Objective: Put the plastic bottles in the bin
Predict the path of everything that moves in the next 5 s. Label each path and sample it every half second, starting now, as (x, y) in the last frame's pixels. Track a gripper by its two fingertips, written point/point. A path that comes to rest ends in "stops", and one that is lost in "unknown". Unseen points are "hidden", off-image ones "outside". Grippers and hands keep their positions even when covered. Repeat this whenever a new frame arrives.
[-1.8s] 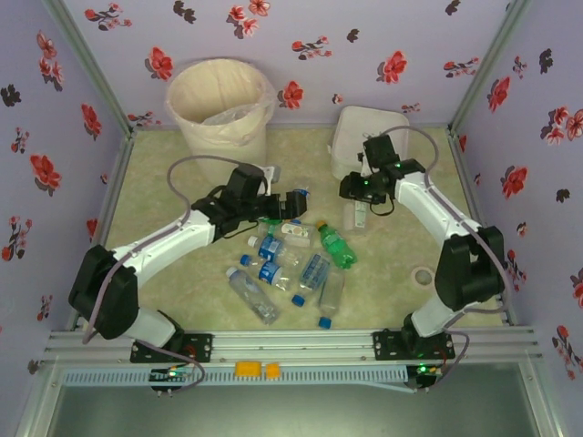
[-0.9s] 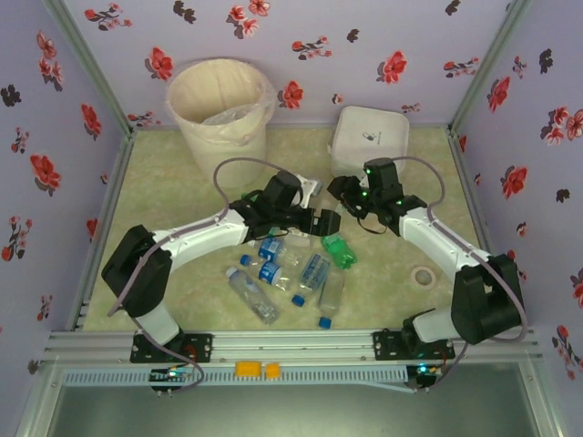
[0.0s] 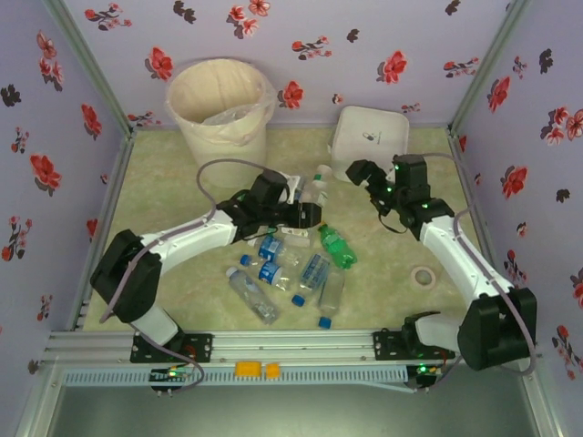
clear bottle with green-white label: (315, 194) (270, 101) hidden hidden hidden hidden hidden hidden hidden hidden hidden
small bottle with blue label: (300, 198) (300, 198) (300, 198) (300, 198) (300, 198) (300, 198) (300, 198) (301, 196) (304, 188) (308, 180) (309, 174)
robot's left gripper: (306, 213)/(321, 214) (266, 121)/(284, 123) (206, 84)/(225, 84) (201, 106)/(226, 104) (199, 104)/(232, 101) (204, 107)/(240, 107) (236, 183)/(264, 179) (229, 214)/(254, 201) (237, 218)/(261, 202) (248, 205)/(272, 193) (280, 196)/(301, 192)
robot's right gripper: (349, 172)/(368, 193) (349, 189)/(370, 208) (336, 202)/(359, 219) (335, 205)/(359, 220) (338, 206)/(363, 221) (336, 207)/(362, 222) (314, 189)/(339, 203) (293, 184)/(318, 196) (295, 192)/(313, 201) (302, 181)/(314, 188) (303, 158)/(312, 167)

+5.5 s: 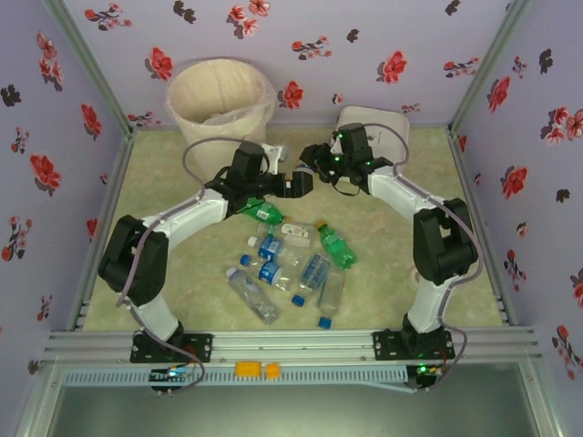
small bottle with blue label: (306, 169) (306, 167) (304, 163) (295, 152) (266, 113) (219, 68) (203, 71) hidden hidden hidden hidden
robot's left gripper: (291, 181)/(313, 182) (294, 174)/(311, 176) (298, 177)/(313, 178) (298, 175)/(310, 176) (273, 125)/(287, 125) (199, 72)/(216, 69) (203, 101)/(219, 98) (202, 99)/(233, 93) (195, 118)/(226, 113) (224, 185)/(248, 175) (239, 194)/(262, 179)
robot's right gripper: (301, 159)/(309, 168) (300, 156)/(307, 165) (298, 155)/(307, 166) (306, 141)/(320, 160) (337, 147)/(360, 164) (341, 185)/(367, 200) (345, 192)/(372, 205) (347, 205)/(374, 213) (344, 216)/(374, 217) (325, 236)/(352, 230) (329, 244)/(350, 239)

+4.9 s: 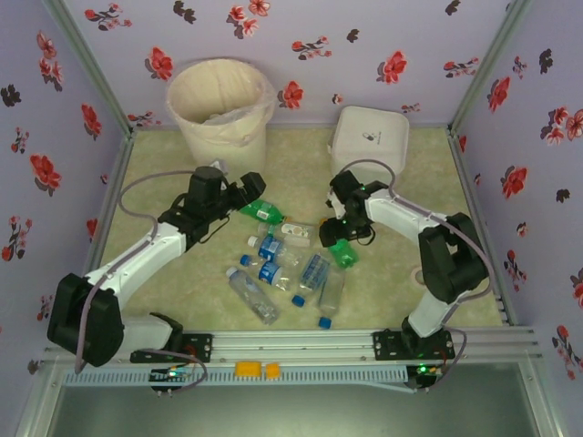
green bottle with yellow cap: (339, 245) (341, 231) (341, 215) (330, 192) (316, 193) (309, 191) (292, 180) (254, 132) (210, 65) (220, 83) hidden
robot's left gripper: (238, 196)/(261, 181) (248, 191)/(272, 177) (260, 193)/(285, 185) (287, 205)/(312, 211) (304, 203)/(327, 212) (308, 208)/(321, 213) (288, 200)/(302, 204) (253, 132)/(269, 134) (213, 84)/(230, 82) (214, 103)/(236, 100) (208, 103)/(241, 99)
robot's right gripper: (328, 242)/(350, 237) (332, 244)/(349, 240) (331, 212)/(347, 214) (321, 186)/(332, 194) (310, 186)/(319, 194) (303, 186)/(313, 195) (318, 173)/(331, 186) (322, 178)/(343, 195) (323, 186)/(346, 201) (327, 189)/(351, 204) (326, 195)/(351, 210)

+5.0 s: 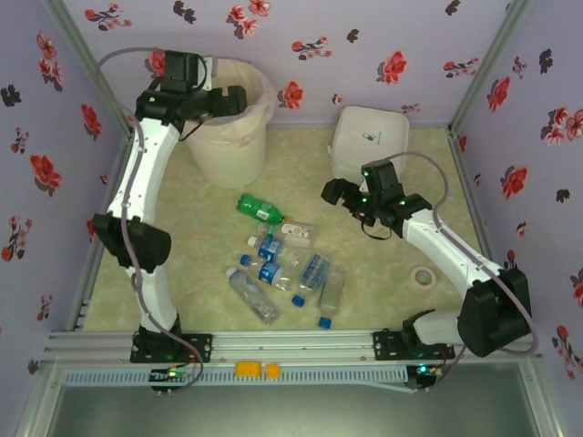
clear bottle with blue cap: (331, 296) (331, 296) (331, 296) (332, 296) (337, 279) (331, 239) (318, 204) (312, 200) (299, 180) (285, 161) hidden
robot's left gripper: (208, 103)/(241, 99) (229, 150)/(260, 153) (263, 187)/(290, 182) (264, 186)/(291, 182) (263, 186)/(291, 181) (276, 189)/(302, 187) (297, 203)/(320, 208) (311, 205)/(325, 209) (304, 201)/(317, 204) (265, 118)/(281, 119) (217, 83)/(235, 81)
robot's right gripper: (326, 194)/(351, 209) (322, 235)/(351, 245) (324, 274)/(351, 281) (325, 283)/(348, 289) (331, 281)/(345, 284) (329, 208)/(343, 212) (312, 181)/(323, 187) (311, 180)/(322, 187) (324, 167)/(341, 182) (340, 189)/(360, 208) (340, 192)/(360, 211)

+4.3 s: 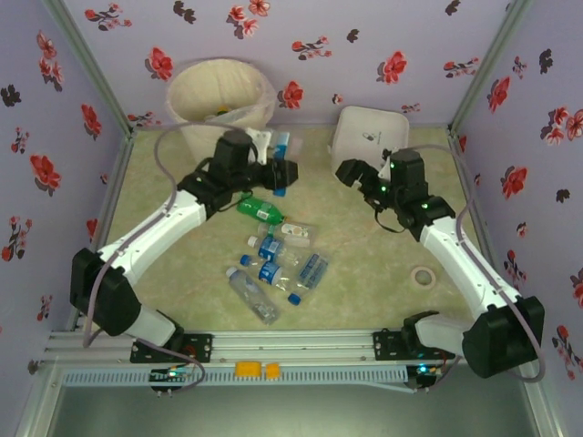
tall clear bottle with pale cap: (252, 295) (252, 295) (252, 295) (252, 295) (252, 295) (253, 295) (254, 294) (255, 294) (227, 277) (199, 261) (161, 188)
robot's left gripper: (283, 167)/(297, 168) (226, 72)/(243, 70) (206, 105)/(224, 103) (195, 105)/(228, 102) (197, 145)/(232, 141) (221, 258)/(254, 250) (219, 290)/(252, 280) (230, 296)/(259, 286) (225, 301)/(244, 295) (202, 274)/(215, 265) (140, 192)/(150, 181)
robot's right gripper: (340, 171)/(360, 189) (340, 194)/(360, 213) (342, 194)/(363, 212) (339, 198)/(362, 215) (322, 200)/(348, 213) (313, 208)/(340, 219) (315, 214)/(341, 224) (318, 212)/(344, 222) stops

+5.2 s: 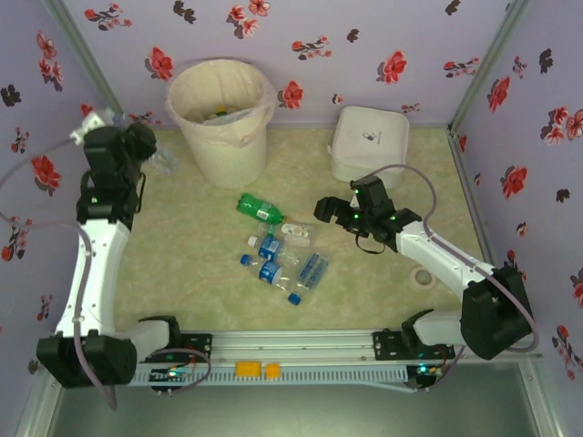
tall clear bottle with pale cap: (143, 145) (179, 79) (207, 76) (226, 92) (236, 94) stops
blue-capped bottle with light blue label: (310, 275) (310, 275) (310, 275) (310, 275) (310, 275) (310, 275) (321, 281) (328, 265) (331, 252) (333, 242) (333, 240)
robot's left gripper: (130, 138)/(140, 128) (158, 41)/(170, 35) (203, 73)/(217, 69) (199, 76)/(230, 69) (237, 142)/(268, 146) (253, 223)/(280, 226) (245, 237)/(272, 236) (254, 233)/(281, 234) (293, 229)/(316, 239) (304, 233)/(326, 243) (313, 235)/(332, 246)
robot's right gripper: (319, 211)/(345, 221) (319, 211)/(345, 221) (321, 210)/(348, 221) (323, 213)/(349, 224) (314, 229)/(340, 241) (306, 258)/(334, 267) (314, 263)/(337, 272) (324, 251)/(339, 258) (317, 215)/(331, 221) (327, 220)/(340, 226) (327, 218)/(341, 223)

